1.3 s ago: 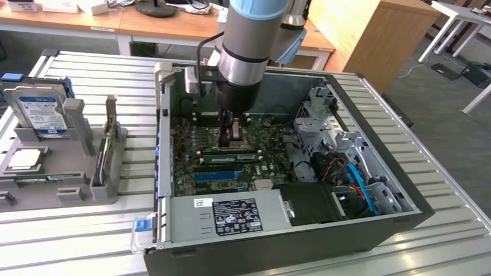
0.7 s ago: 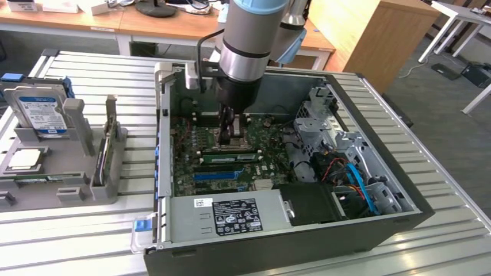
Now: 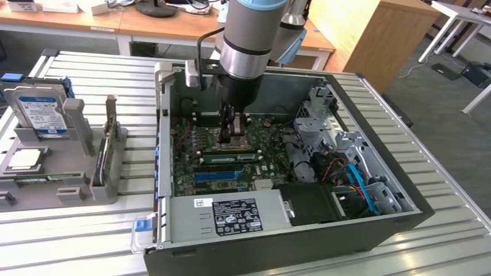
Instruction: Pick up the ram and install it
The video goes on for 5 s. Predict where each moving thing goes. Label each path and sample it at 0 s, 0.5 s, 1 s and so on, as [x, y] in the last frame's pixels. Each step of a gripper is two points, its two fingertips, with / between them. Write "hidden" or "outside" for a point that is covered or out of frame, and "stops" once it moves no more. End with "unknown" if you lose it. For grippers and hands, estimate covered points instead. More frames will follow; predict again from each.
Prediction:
robot gripper: [225, 143]/[238, 134] [227, 143]/[240, 134] [231, 143]/[244, 133] [235, 143]/[249, 133] [240, 143]/[255, 133] [242, 142]/[256, 133] [242, 142]/[257, 133] [242, 142]/[257, 133] [242, 142]/[257, 133] [242, 142]/[255, 133] [242, 143]/[252, 132]

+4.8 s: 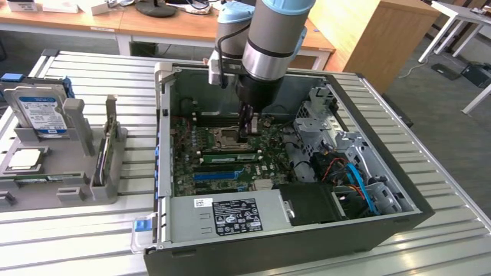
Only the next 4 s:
robot gripper: [242, 143]/[253, 133] [242, 143]/[250, 132] [242, 143]/[247, 131] [241, 143]/[244, 131] [241, 143]/[241, 130] [241, 143]/[239, 129] [241, 143]/[235, 128] [242, 143]/[233, 126] [243, 143]/[230, 125]

